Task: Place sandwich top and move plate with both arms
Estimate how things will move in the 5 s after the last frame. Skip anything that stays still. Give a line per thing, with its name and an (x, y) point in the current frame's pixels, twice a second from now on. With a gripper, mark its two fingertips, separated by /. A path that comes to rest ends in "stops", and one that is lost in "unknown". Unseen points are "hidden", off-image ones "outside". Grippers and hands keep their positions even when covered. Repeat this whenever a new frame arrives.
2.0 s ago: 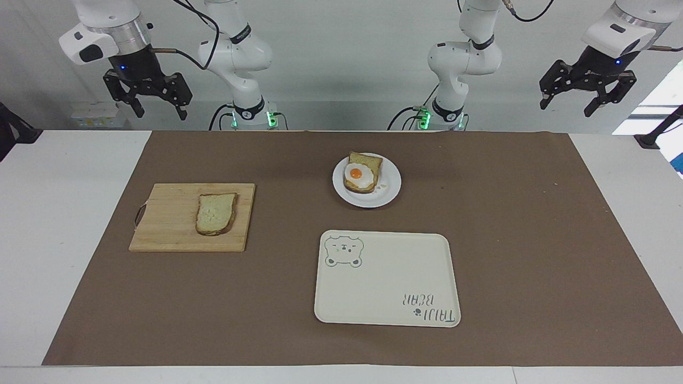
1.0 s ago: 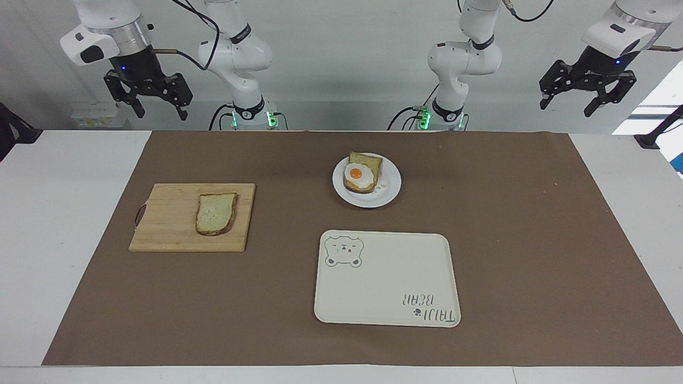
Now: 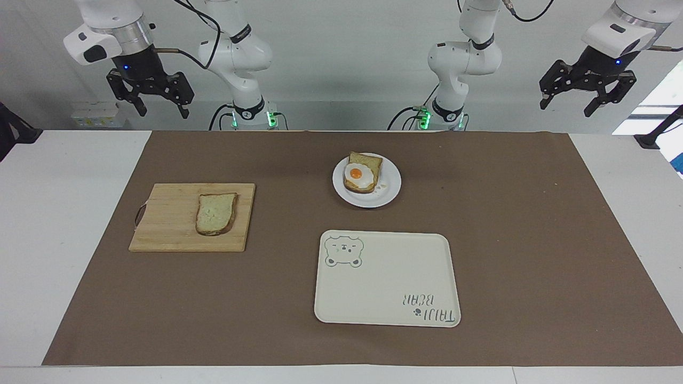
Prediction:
left gripper: (143, 115)/(186, 117) (143, 115)/(186, 117) (143, 115)/(186, 118) (143, 115)/(186, 118) (142, 115)/(184, 118) (143, 117)/(185, 120) (152, 136)/(193, 138) (165, 163)/(203, 165) (176, 187)/(212, 189) (177, 203)/(210, 207) (185, 212)/(215, 215)

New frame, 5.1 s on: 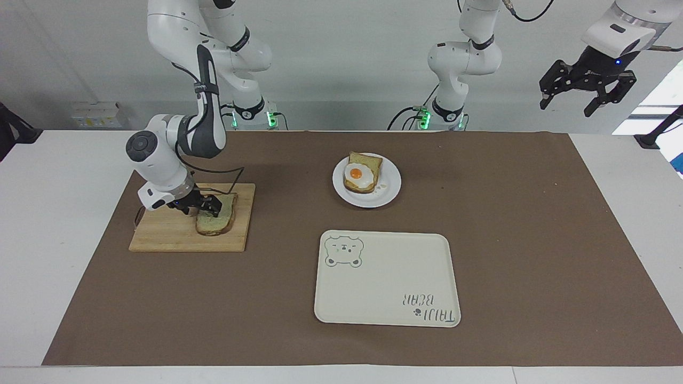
plain bread slice: (216, 213) (216, 213) (216, 214) (215, 214) (213, 213) (208, 210) (214, 203) (230, 179) (270, 166) (308, 159) (349, 157)
left gripper: (187, 213)/(217, 217) (193, 214)/(216, 217) (202, 214)/(209, 217) (199, 214)/(204, 216) (194, 211)/(200, 212) (189, 206)/(194, 207) (195, 198)/(200, 199) (210, 173)/(215, 175) (250, 160)/(256, 161) (288, 153)/(294, 153) (331, 151)/(336, 152)

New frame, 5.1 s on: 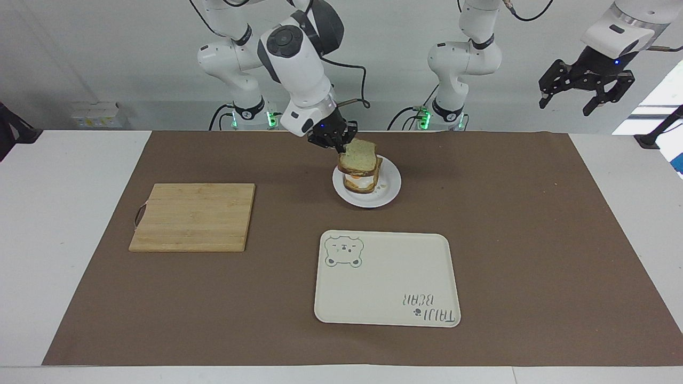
plain bread slice: (357, 157) (365, 163) (368, 171) (369, 179) stops
left gripper: (340, 151)/(345, 153) (349, 157)/(353, 158) (352, 166)/(357, 166) (353, 175)/(361, 174) (347, 179)/(366, 176) (325, 175)/(354, 172) (301, 171)/(336, 168) (268, 165)/(306, 163) (239, 152)/(282, 149) (214, 138)/(259, 136) (167, 127)/(211, 128)
right gripper: (541, 108)/(586, 115) (541, 108)/(586, 115) (540, 107)/(585, 114) (539, 105)/(582, 113) (538, 105)/(582, 112) (539, 105)/(583, 112) (540, 105)/(584, 112) (533, 106)/(575, 115) (496, 129)/(528, 145) (455, 159)/(473, 177) (416, 171)/(427, 189)

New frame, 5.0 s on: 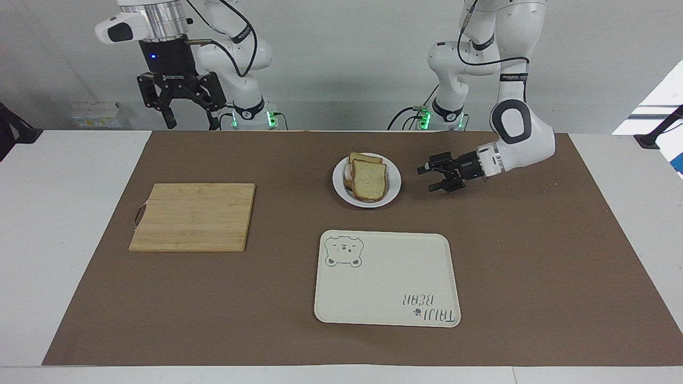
plain bread slice: (369, 180) (369, 180) (369, 177) (368, 173) (370, 182) (379, 207) (397, 256) (402, 278) stops
white round plate: (367, 180) (367, 180) (367, 178) (364, 174) (365, 184) (374, 210) (393, 258) (399, 280) stops
bread slice with fried egg: (362, 173) (362, 173) (362, 170) (360, 166) (361, 176) (367, 200) (384, 247) (390, 268) stops
left gripper: (171, 128)/(216, 129) (143, 116)/(185, 120) (147, 119)/(189, 121) (148, 126)/(192, 127) (139, 125)/(183, 126) (126, 125)/(170, 127) (131, 125)/(174, 126) stops
right gripper: (417, 171)/(429, 189) (400, 170)/(409, 188) (392, 173)/(398, 184) (388, 175)/(392, 179) (391, 184)/(394, 187) (402, 206)/(405, 210) (422, 249)/(425, 252) (427, 268)/(430, 271) (431, 259)/(438, 264) (479, 234)/(504, 245) (533, 189)/(574, 200)

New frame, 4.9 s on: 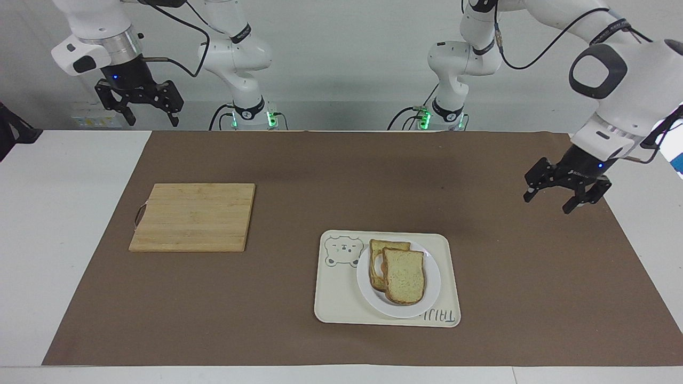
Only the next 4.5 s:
right gripper: (525, 201)/(565, 212) (559, 147)/(605, 156) (571, 119)/(620, 127) (578, 94)/(629, 101) (570, 84)/(618, 90) (564, 85)/(610, 91) (563, 85)/(610, 90) (561, 84)/(607, 89) (551, 84)/(596, 90) (552, 84)/(598, 90)

